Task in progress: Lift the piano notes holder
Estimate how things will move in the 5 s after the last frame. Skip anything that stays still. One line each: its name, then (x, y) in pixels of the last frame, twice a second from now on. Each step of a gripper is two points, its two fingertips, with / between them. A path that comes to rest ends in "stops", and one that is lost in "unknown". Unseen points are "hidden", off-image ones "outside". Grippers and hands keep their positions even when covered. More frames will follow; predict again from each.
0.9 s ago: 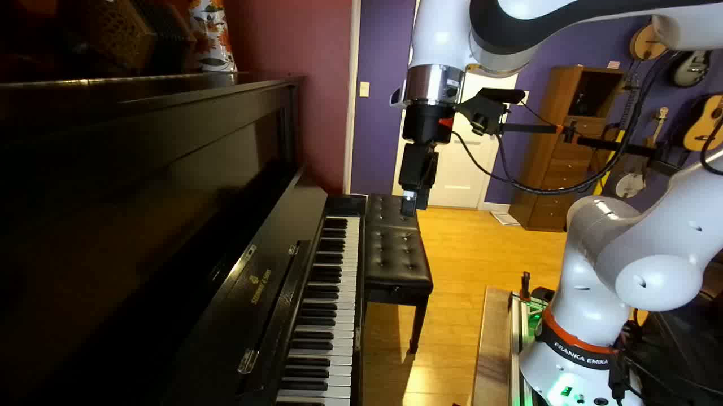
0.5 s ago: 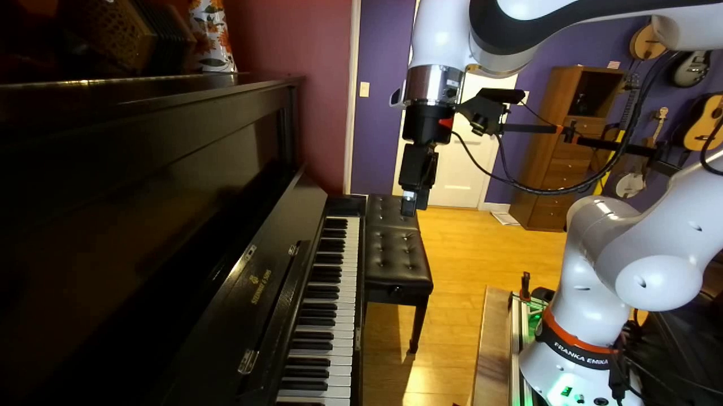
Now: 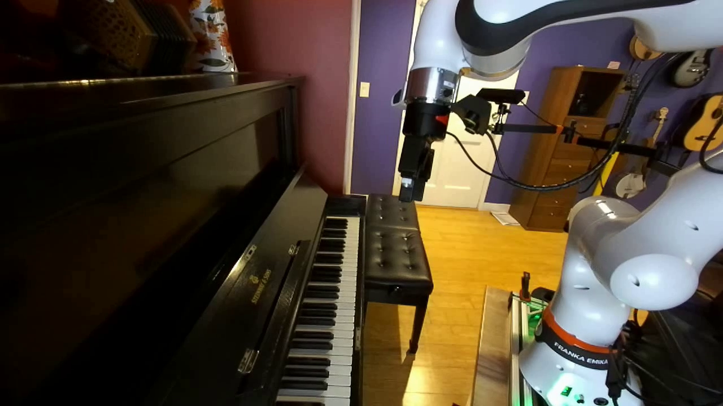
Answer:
gripper: (416, 201)/(406, 203) (411, 202)/(403, 195) (387, 212)/(374, 200) (375, 220)/(362, 209) (372, 218)/(358, 207) (352, 227)/(346, 222) (331, 238)/(331, 238) (311, 247)/(311, 247) (307, 246)/(307, 246) (307, 242)/(307, 242) (304, 234)/(304, 234)

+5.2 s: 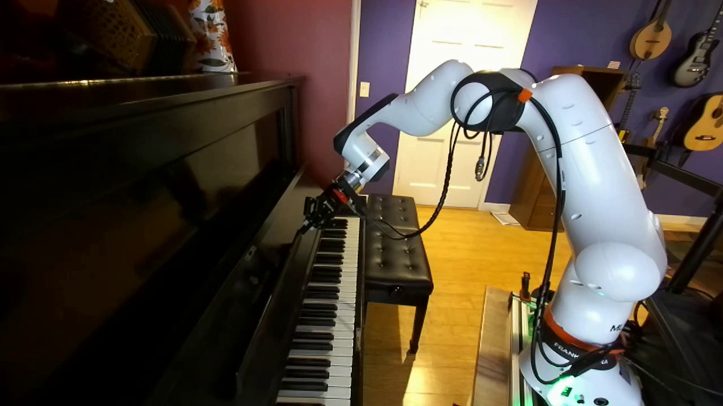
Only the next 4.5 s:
black piano notes holder: (278, 301) (270, 300) (265, 300) stops
gripper: (303, 234)/(303, 234) (297, 237)/(296, 237) (295, 238)/(295, 238) (305, 231)/(305, 231) (338, 228)/(338, 227) (375, 227)/(366, 231) (402, 221)/(392, 233) (417, 221)/(408, 234) stops

